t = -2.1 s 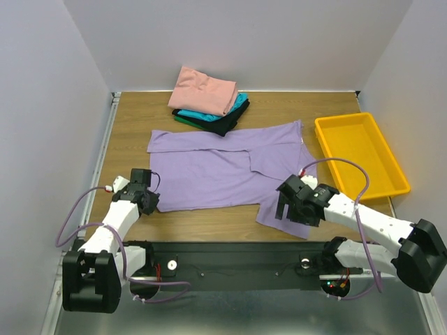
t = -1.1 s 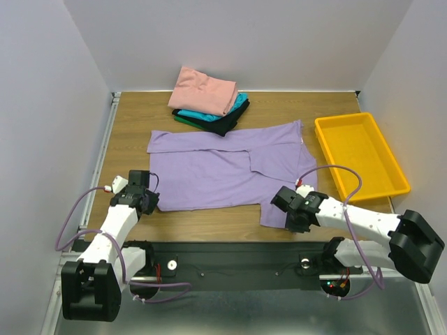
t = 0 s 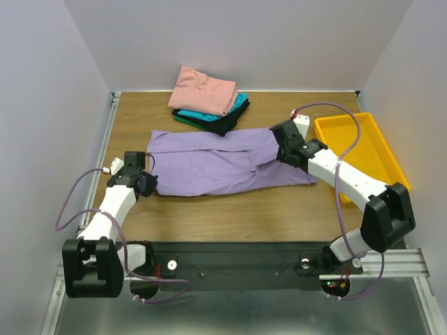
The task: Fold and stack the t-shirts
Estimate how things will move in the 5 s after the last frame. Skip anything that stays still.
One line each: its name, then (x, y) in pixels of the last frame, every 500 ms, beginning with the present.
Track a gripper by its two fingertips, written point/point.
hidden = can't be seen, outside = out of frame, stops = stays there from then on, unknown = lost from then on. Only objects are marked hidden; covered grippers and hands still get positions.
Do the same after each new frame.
robot's left gripper: (154, 185)/(154, 185) (152, 172)/(152, 172) (146, 175)/(157, 156) (145, 156)/(156, 136) (168, 169)/(182, 153) (184, 193)/(198, 178) (198, 222)/(213, 207) (160, 196)/(174, 177) (155, 195)/(166, 183) (160, 187)/(164, 182) (158, 192)/(158, 192)
robot's right gripper: (287, 155)/(287, 155) (289, 142)/(289, 142) (278, 133)/(289, 135) (267, 139)/(288, 142) (267, 157)/(288, 163) (271, 140)/(291, 144) (268, 130)/(288, 132) (239, 138)/(260, 132) (193, 240)/(206, 220) (191, 232)/(200, 220) (194, 231)/(194, 231)

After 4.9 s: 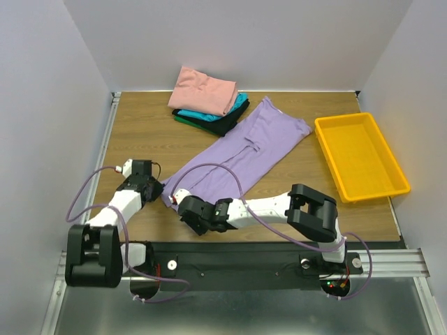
purple t-shirt: (233, 163) (228, 170) (235, 164) (242, 159) (244, 155) (244, 155) (244, 155) (245, 155) stops
robot's left gripper: (160, 190)/(160, 190) (154, 184)/(154, 184) (176, 167)/(176, 167) (197, 144)/(197, 144) (212, 136)/(212, 136) (217, 137)/(221, 133) (208, 141)/(226, 129) (176, 169)/(193, 156) (178, 167)/(196, 155) (189, 174)/(200, 166) (199, 169)/(199, 169)
robot's right gripper: (195, 228)/(195, 228) (191, 232)/(191, 232) (211, 201)/(211, 201) (233, 176)/(233, 176) (250, 164)/(250, 164) (257, 166)/(259, 166) (245, 162)/(267, 158) (233, 180)/(254, 174) (244, 175)/(265, 171) (221, 203)/(240, 191) (229, 211)/(244, 200)

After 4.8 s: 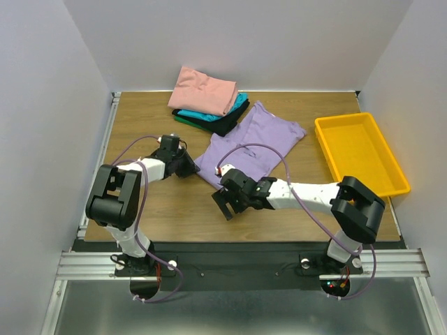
purple t-shirt: (248, 153) (248, 154) (231, 186) (229, 182) (228, 177) (236, 171) (245, 166) (246, 166) (246, 165) (247, 171) (248, 186)
robot's left gripper: (197, 171)/(200, 169) (197, 170)/(197, 170) (171, 191)/(171, 191) (166, 182)/(166, 182) (192, 153)/(192, 153) (217, 132)/(217, 132) (238, 130)/(238, 130) (232, 133)/(252, 125) (223, 155)/(244, 150) (220, 182)/(240, 176) (222, 199)/(243, 194)
robot's right gripper: (225, 212)/(242, 199) (237, 206)/(238, 206) (217, 242)/(217, 242) (220, 229)/(220, 229) (250, 190)/(250, 190) (271, 172)/(271, 172) (284, 167)/(284, 167) (277, 157)/(300, 158) (256, 169)/(275, 172) (254, 174)/(271, 175) (259, 177)/(276, 173)

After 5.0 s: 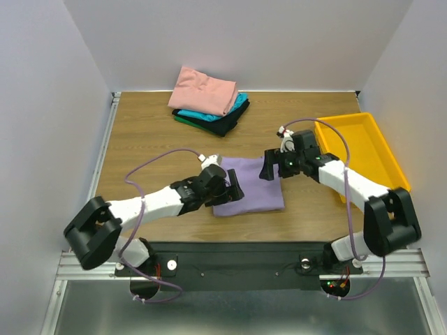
purple t-shirt: (248, 186) (248, 186) (248, 186) (253, 182) (250, 157) (235, 126) (229, 109) (218, 86) (212, 90) (211, 92) (210, 93)
robot's left gripper: (222, 199)/(243, 194) (198, 186)/(220, 179) (210, 184)/(226, 180) (235, 179)/(235, 179) (238, 137)/(238, 137) (222, 101)/(223, 101) (219, 80)/(220, 80) (208, 56)/(209, 56) (200, 73)/(201, 74) (175, 62)/(197, 66) (182, 60)/(204, 63)
robot's right gripper: (259, 177)/(276, 173) (268, 176)/(286, 173) (270, 178)/(289, 175) (272, 177)/(292, 176) (280, 176)/(301, 176) (285, 172)/(308, 174) (285, 173)/(308, 176) stops

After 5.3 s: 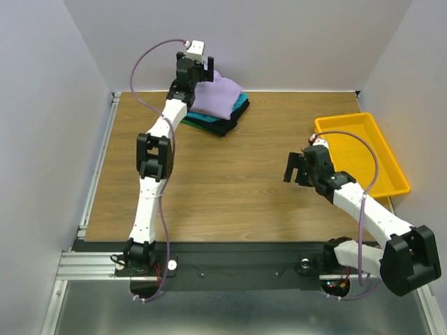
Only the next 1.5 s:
robot's left gripper: (190, 63)/(211, 66) (190, 79)/(208, 80) (173, 54)/(195, 50) (175, 167)/(196, 157)

